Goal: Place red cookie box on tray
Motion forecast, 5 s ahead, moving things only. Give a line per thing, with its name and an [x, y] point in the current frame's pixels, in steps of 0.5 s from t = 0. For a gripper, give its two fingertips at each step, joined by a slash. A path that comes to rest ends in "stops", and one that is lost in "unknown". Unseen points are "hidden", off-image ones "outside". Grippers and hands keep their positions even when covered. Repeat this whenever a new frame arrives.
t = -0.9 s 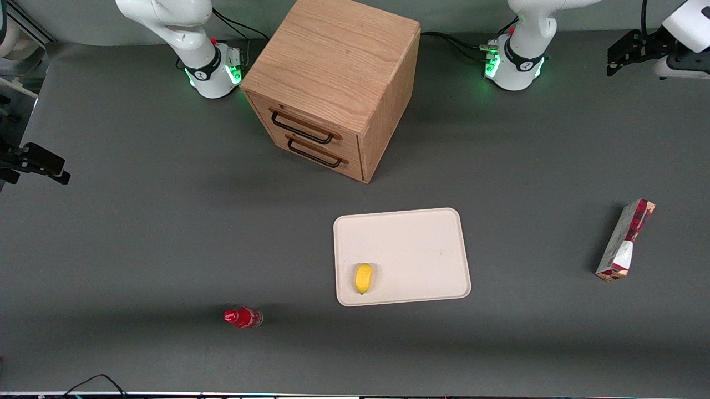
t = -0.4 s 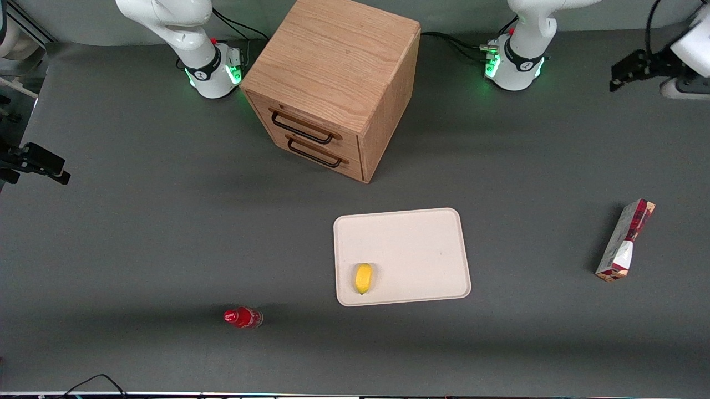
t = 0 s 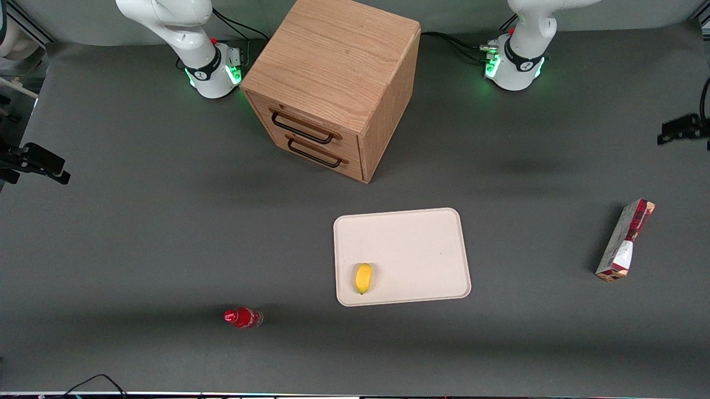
red cookie box: [626, 239] [626, 239] [626, 239] [633, 237] [665, 221] [672, 187] [537, 204] [480, 229] [450, 243] stops
gripper: [660, 141]/[706, 146] [650, 202]/[686, 215] [612, 229]/[642, 239] [619, 236]/[625, 237] [656, 219]/[658, 219] [659, 182]/[662, 182] [518, 205]/[520, 204] [461, 229]/[463, 229] [446, 243]/[460, 239] [477, 231]/[510, 220] [588, 153]/[632, 148]

